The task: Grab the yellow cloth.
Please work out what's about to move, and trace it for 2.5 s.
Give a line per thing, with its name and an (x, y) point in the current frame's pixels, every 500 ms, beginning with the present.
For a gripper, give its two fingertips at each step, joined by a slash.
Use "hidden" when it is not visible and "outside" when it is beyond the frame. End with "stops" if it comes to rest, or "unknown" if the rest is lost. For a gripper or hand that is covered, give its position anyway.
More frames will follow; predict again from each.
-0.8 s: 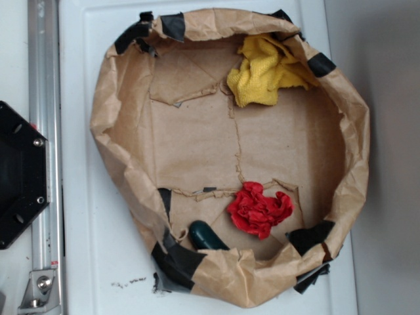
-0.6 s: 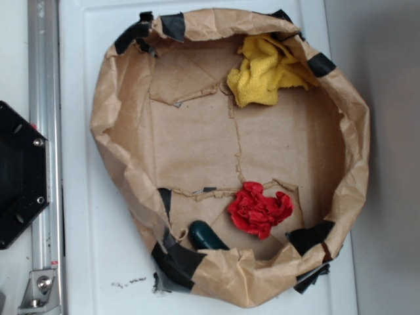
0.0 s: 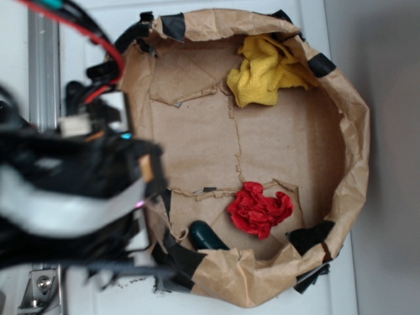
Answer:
yellow cloth: (266, 70) (266, 70) (266, 70) (266, 72) (262, 77) (233, 102)
black robot gripper: (139, 231)/(118, 113) (224, 172)/(183, 73) (272, 130)/(207, 68) (279, 110)/(237, 63) (262, 97)/(245, 73) (213, 114)/(208, 99)

